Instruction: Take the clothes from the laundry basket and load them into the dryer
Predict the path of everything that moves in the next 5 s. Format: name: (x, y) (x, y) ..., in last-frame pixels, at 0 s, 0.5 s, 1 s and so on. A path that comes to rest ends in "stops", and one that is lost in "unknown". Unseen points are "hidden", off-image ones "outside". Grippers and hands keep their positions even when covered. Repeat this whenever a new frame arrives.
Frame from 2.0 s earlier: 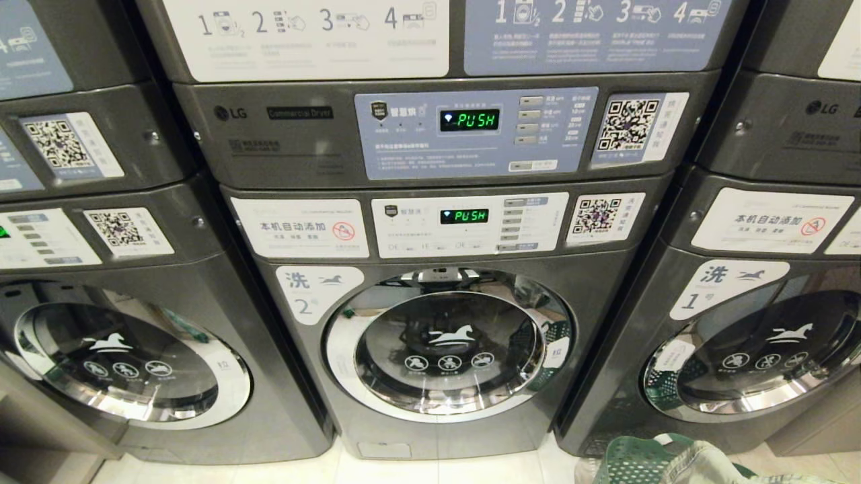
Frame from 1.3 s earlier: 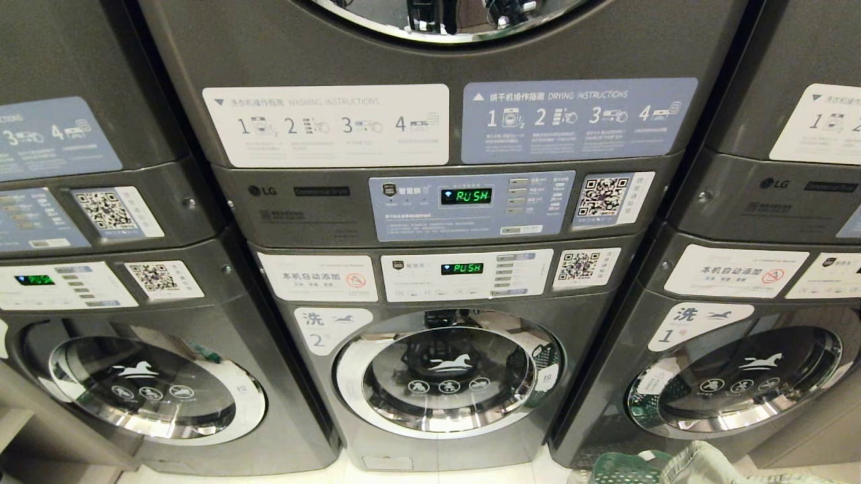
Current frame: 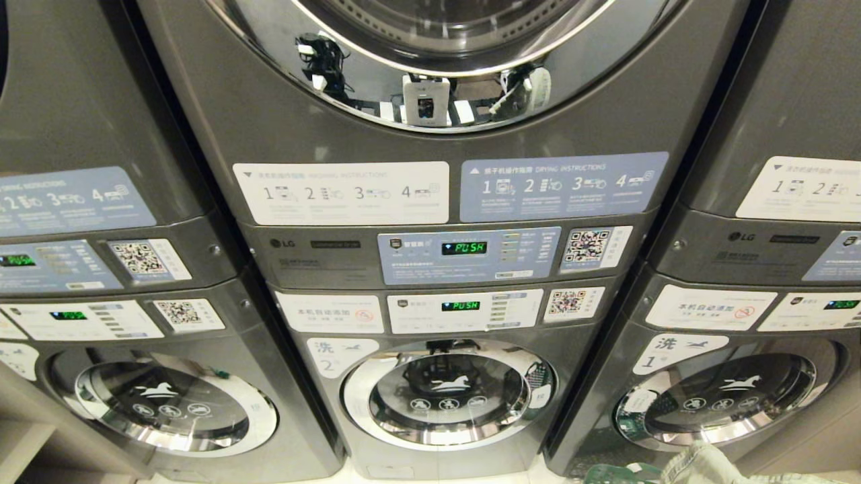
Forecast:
round chrome-rimmed dryer door: (436, 27) (436, 30) (435, 33) (435, 35) (435, 37) (435, 39) (435, 41) (435, 42) (435, 44) (436, 45) (420, 46)

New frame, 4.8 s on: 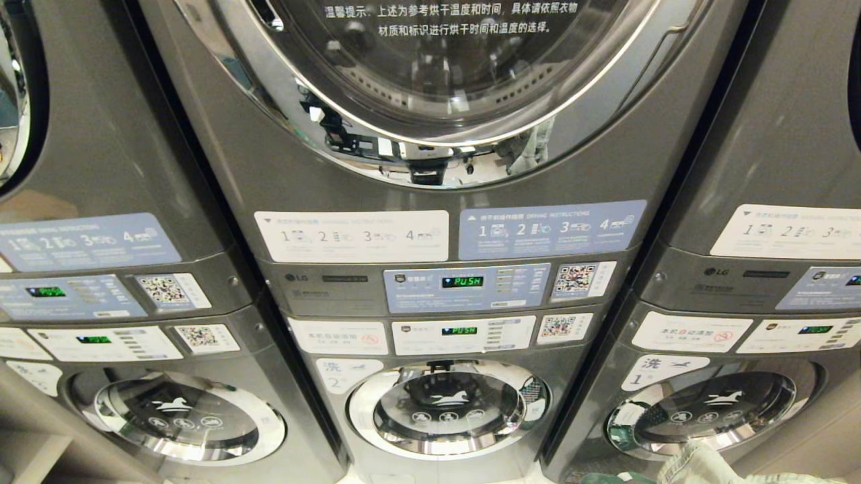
round chrome-rimmed dryer door: (436, 46) (396, 46) (326, 46) (266, 46) (244, 46) stops

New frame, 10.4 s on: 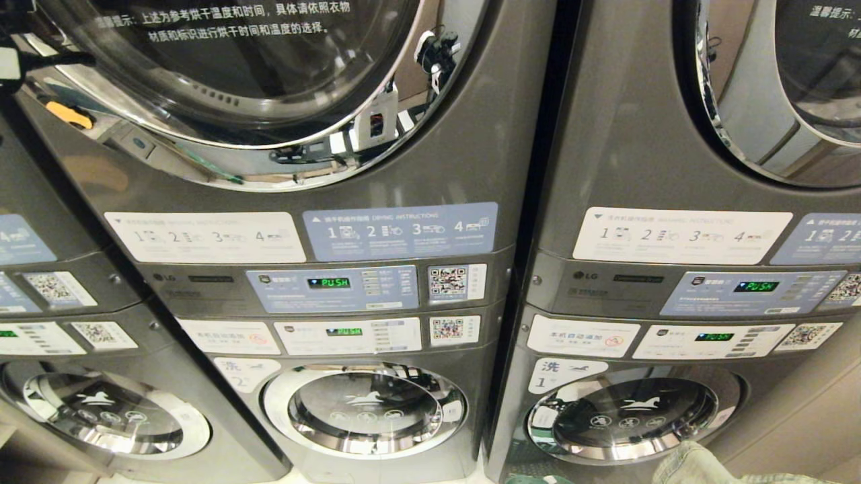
round chrome-rimmed dryer door: (241, 47) (226, 51) (212, 64) (198, 77) (177, 94) (153, 110) (175, 102) (200, 81) (214, 78) stops
pale green garment: (697, 471) (697, 471) (697, 471) (697, 471) (697, 471) (694, 471) (694, 474) (672, 473) (713, 475) (700, 472) (700, 472)

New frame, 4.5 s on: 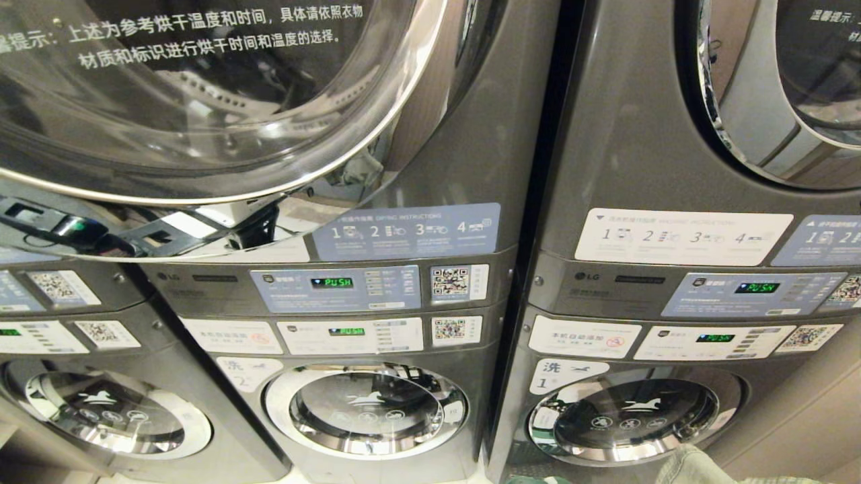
round chrome-rimmed dryer door: (210, 78) (208, 78) (207, 78) (207, 78) (207, 78) (207, 78) (207, 78) (207, 78) (207, 78) (206, 78) (232, 78)

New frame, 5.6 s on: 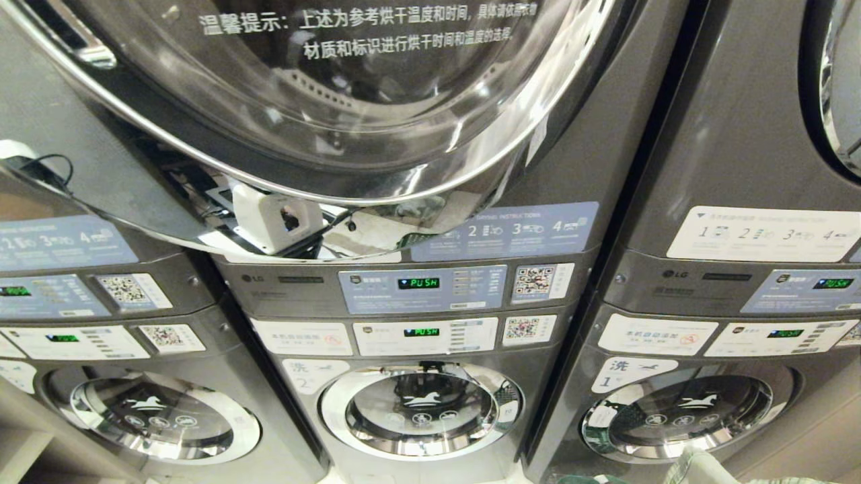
round chrome-rimmed dryer door: (309, 78) (417, 78) (470, 79) (518, 80) (555, 81) (557, 81) (558, 81) (585, 90) (647, 115) (724, 151) (755, 171)
pale green garment: (700, 475) (687, 475) (689, 474) (692, 474) (694, 473) (694, 473) (694, 473) (694, 473) (693, 473) (686, 473) (680, 470)
robot's left gripper: outside outside outside outside outside (109, 69) outside outside outside outside outside

